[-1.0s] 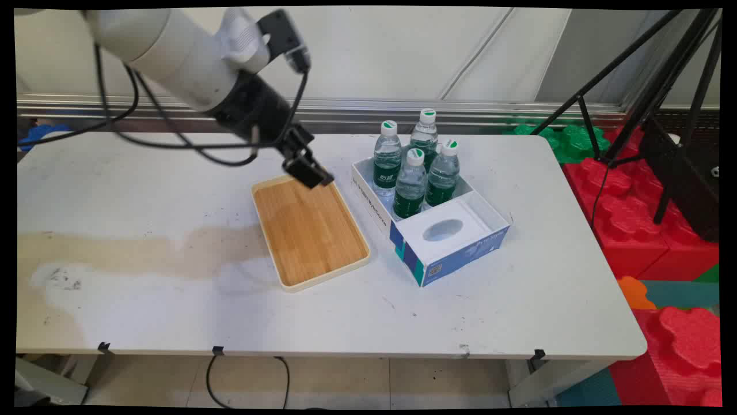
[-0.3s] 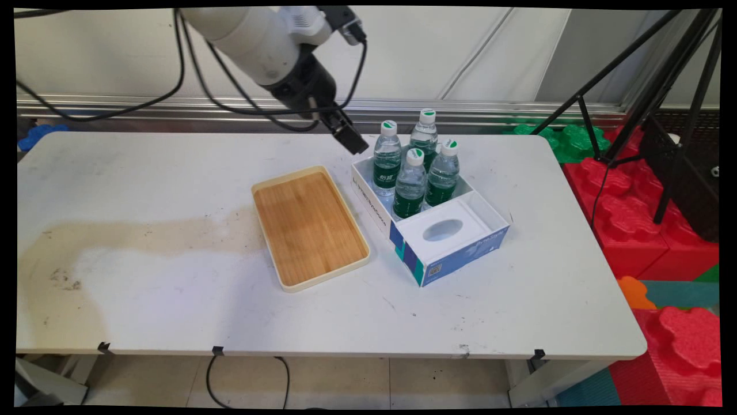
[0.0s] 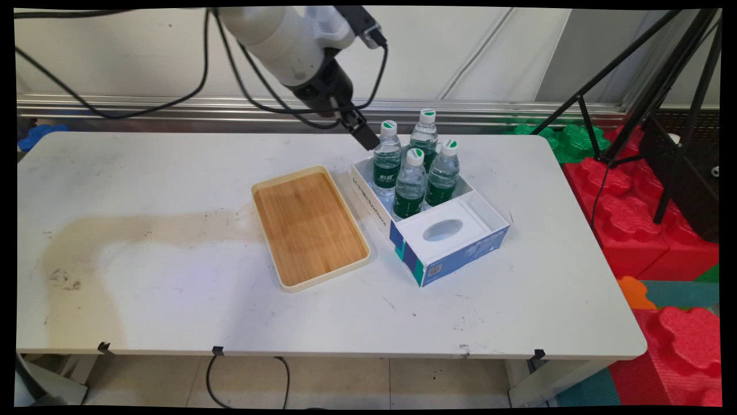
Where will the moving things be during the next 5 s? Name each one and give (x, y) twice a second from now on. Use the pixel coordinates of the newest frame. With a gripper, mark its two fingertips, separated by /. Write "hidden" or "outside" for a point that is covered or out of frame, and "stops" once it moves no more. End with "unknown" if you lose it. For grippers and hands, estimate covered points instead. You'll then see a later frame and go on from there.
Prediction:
water bottle with green label: (387, 161) (387, 161) (387, 161) (390, 159) (393, 151) (390, 131) (366, 112) (326, 105) (304, 110) (301, 120) (303, 136)
black robot gripper: (370, 149)/(379, 142) (389, 151)/(397, 142) (400, 161)/(405, 152) (400, 158)/(406, 150) (403, 152)/(408, 144) (402, 134)/(408, 126) (377, 116)/(383, 108) (336, 110)/(344, 102) (313, 114)/(321, 106) (310, 125)/(317, 116) (312, 139)/(319, 131)

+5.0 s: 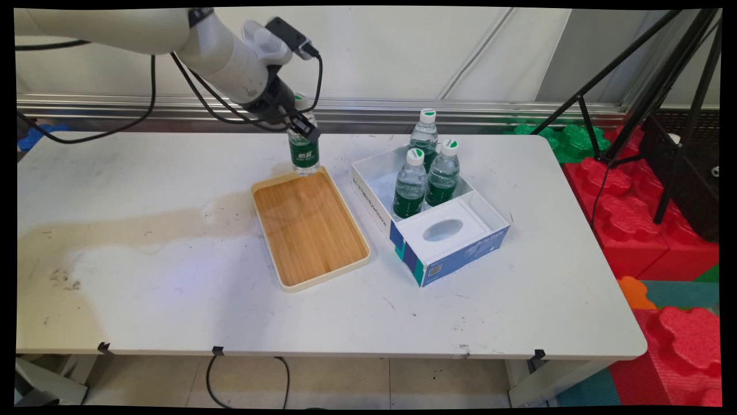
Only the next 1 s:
water bottle with green label: (303, 136) (306, 146) (309, 153)
black robot gripper: (312, 139)/(319, 131) (316, 149)/(321, 141) (318, 156)/(324, 148)

